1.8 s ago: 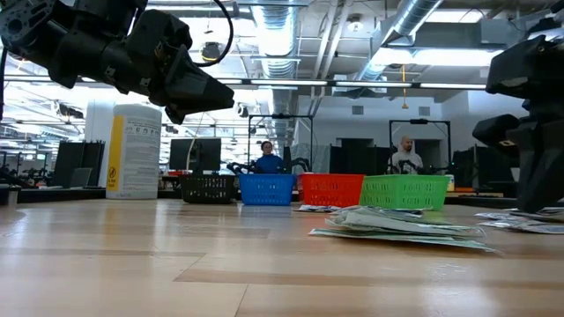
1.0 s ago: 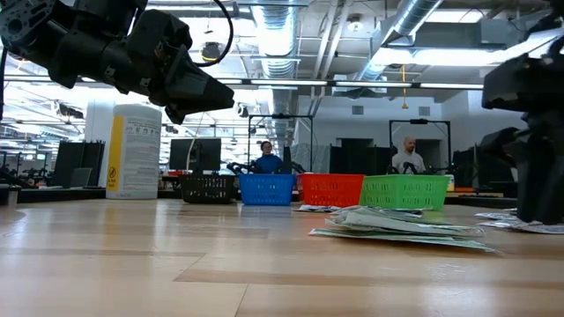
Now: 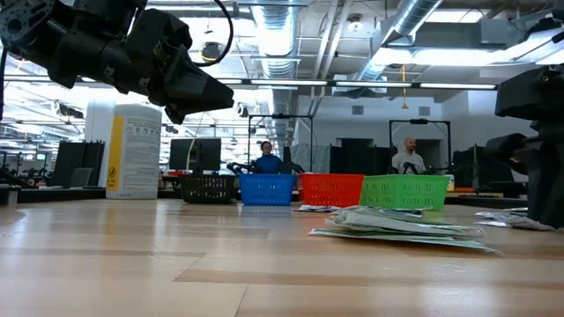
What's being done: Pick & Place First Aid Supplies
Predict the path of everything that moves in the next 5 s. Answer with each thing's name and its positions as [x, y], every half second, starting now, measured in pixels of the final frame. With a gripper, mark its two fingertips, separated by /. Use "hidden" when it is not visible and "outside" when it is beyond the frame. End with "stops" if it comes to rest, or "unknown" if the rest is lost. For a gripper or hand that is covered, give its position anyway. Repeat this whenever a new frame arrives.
small white sachet: [527, 223] [526, 222] [394, 151] [391, 160] [402, 166] [409, 170] hidden hidden hidden hidden hidden
robot's right gripper: [553, 250]/[544, 247] [524, 227]/[523, 227] [393, 149]/[393, 149] [388, 161]/[388, 160] [387, 162]/[388, 162] [393, 160]/[398, 155] [426, 186]/[420, 180] [503, 201]/[482, 195] [517, 235]/[496, 229] [514, 242]/[496, 237] [511, 241]/[506, 240]

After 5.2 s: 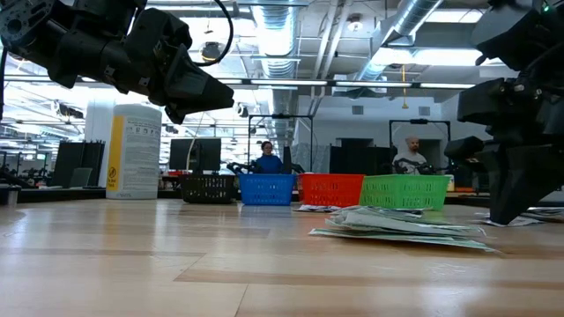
small white sachet: [508, 222] [495, 223] [492, 223] [490, 223] [490, 223] [486, 220] [482, 216] [464, 200] [389, 132] [405, 140] [407, 133]
robot's right gripper: [508, 241]/[508, 240] [483, 220]/[483, 220] [467, 202]/[460, 201] [484, 214]/[461, 211] [497, 238]/[475, 233] [495, 240]/[484, 237] [490, 240]/[490, 239] [454, 197]/[454, 197] [387, 132]/[387, 132] [402, 138]/[402, 138] [402, 131]/[402, 131]

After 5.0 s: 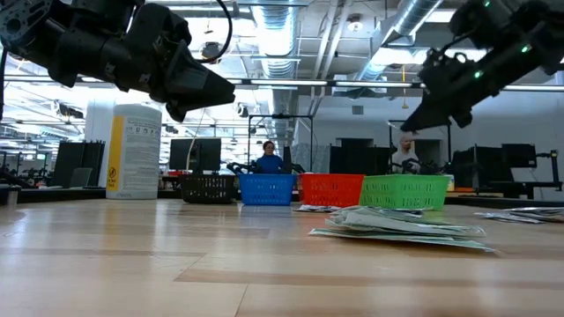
small white sachet: [407, 133] [396, 166] hidden hidden hidden hidden hidden hidden hidden hidden hidden
white sachet with red label: [506, 217] [506, 217] [506, 217] [506, 217] [506, 217] [506, 217] [510, 216] [518, 215] [519, 212] [507, 204] [492, 197]
robot's right gripper: [402, 131]/[402, 131] [397, 155]/[399, 155] [405, 151]/[411, 152] [462, 162]/[461, 166] [491, 191]/[488, 192] [486, 208]/[483, 206] [483, 226]/[480, 220] [485, 227]/[483, 223] [482, 222]/[480, 219] [459, 193]/[456, 190] [443, 185]/[442, 183]

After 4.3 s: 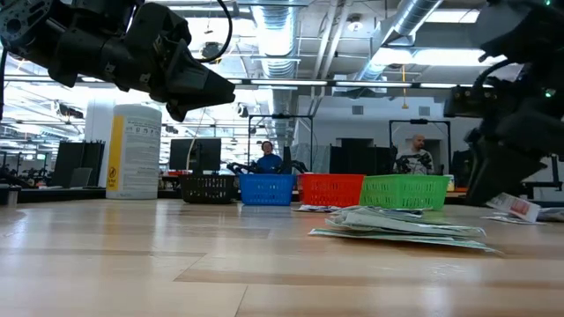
white sachet with red label: [513, 207] [498, 200] [483, 193] [468, 187] [444, 181] [420, 174] [396, 168] hidden hidden hidden hidden
small white sachet: [513, 220] [509, 220] [505, 219] stops
robot's right gripper: [469, 203]/[466, 200] [442, 183]/[441, 180] [444, 184]/[444, 184] [431, 174]/[431, 174] [379, 134]/[379, 134] [382, 150]/[383, 150] [384, 154]/[386, 152] [409, 122]/[408, 121] [458, 143]/[455, 143] [475, 176]/[472, 176] [479, 210]/[472, 206]

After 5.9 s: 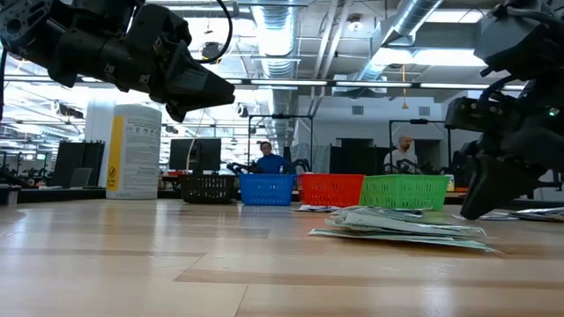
small white sachet: [486, 217] [483, 217] [474, 217] [475, 218] [477, 218] [479, 217] [479, 217] [468, 184] [426, 145] [411, 139] [409, 141]
robot's right gripper: [473, 233]/[471, 230] [466, 229]/[466, 229] [458, 222]/[453, 218] [455, 221]/[450, 217] [467, 235]/[459, 229] [467, 235]/[463, 232] [465, 233]/[465, 233] [443, 180]/[443, 180] [404, 132]/[404, 132] [397, 134]/[397, 134] [398, 137]/[398, 137]

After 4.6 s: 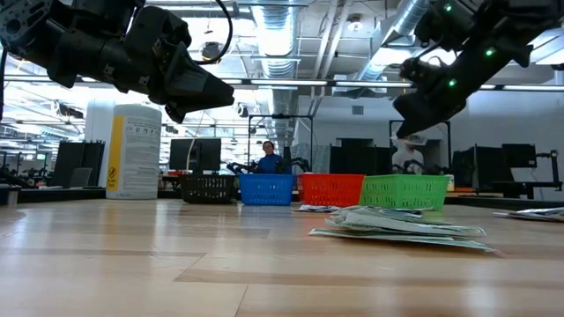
robot's right gripper: [398, 135]/[398, 135] [397, 137]/[398, 137] [400, 142]/[404, 140] [434, 164]/[435, 163] [537, 193]/[533, 191] outside/[558, 191] [560, 195]/[543, 191] [549, 194]/[537, 194] [522, 187]/[514, 187] [482, 93]/[469, 99] [549, 165]/[540, 161]

